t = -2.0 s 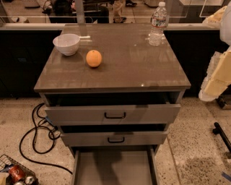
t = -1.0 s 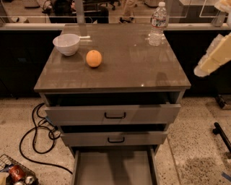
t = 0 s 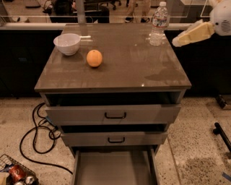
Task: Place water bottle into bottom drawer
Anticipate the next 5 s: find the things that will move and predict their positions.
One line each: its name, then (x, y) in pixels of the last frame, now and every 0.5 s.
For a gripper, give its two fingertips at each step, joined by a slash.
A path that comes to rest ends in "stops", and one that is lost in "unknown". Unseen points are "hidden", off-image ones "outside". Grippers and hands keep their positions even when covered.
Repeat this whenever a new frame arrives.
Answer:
white gripper with yellow fingers: (174, 43)/(211, 0) (166, 46)/(200, 13) (164, 48)/(197, 17) (163, 43)/(197, 16) (162, 30)/(196, 13) (158, 25)/(192, 12) (150, 25)/(183, 13) (146, 27)/(176, 16) (143, 29)/(170, 19) (146, 24)/(165, 17) (151, 21)/(161, 17)

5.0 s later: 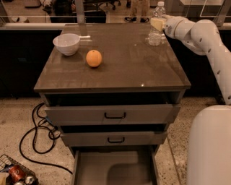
clear plastic water bottle: (157, 25) (156, 25) (155, 25) (163, 21) (176, 23) (186, 30) (188, 43) (184, 56) (182, 61) (188, 55) (199, 40)
white gripper with yellow fingers: (151, 21)/(161, 17) (151, 21)/(160, 17) (149, 22)/(160, 17) (157, 18)/(168, 13) (169, 20)/(182, 13) (179, 26)/(193, 18) (182, 42)/(197, 31) (177, 56)/(190, 45) (175, 61)/(188, 50) (180, 55)/(194, 44) (191, 41)/(208, 28)

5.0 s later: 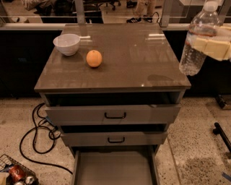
clear plastic water bottle: (199, 40) (193, 61) (185, 83) (177, 94) (170, 104) (161, 131) (145, 152) (137, 153) (130, 154) (121, 156) (113, 159)
white gripper with yellow fingers: (191, 41)/(208, 28) (186, 63)/(201, 48) (179, 86)/(191, 69) (172, 99)/(183, 82) (165, 107)/(178, 91) (155, 135)/(166, 119) (140, 156)/(149, 139) (132, 157)/(140, 141) (125, 158)/(132, 142) (117, 160)/(123, 145) (108, 162)/(115, 149)

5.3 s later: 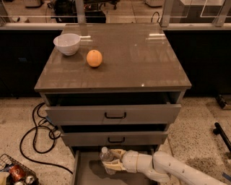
clear plastic water bottle: (108, 161) (107, 161) (105, 163) (102, 166) (100, 167) stops
white gripper with yellow fingers: (103, 163)/(109, 151) (102, 163)/(108, 152) (100, 166)/(106, 154) (98, 169)/(103, 157) (96, 170)/(101, 158) (95, 171)/(99, 159) (94, 171)/(99, 160) (94, 171)/(98, 161) (94, 172)/(98, 161) (94, 172)/(99, 161) (95, 172)/(101, 160)

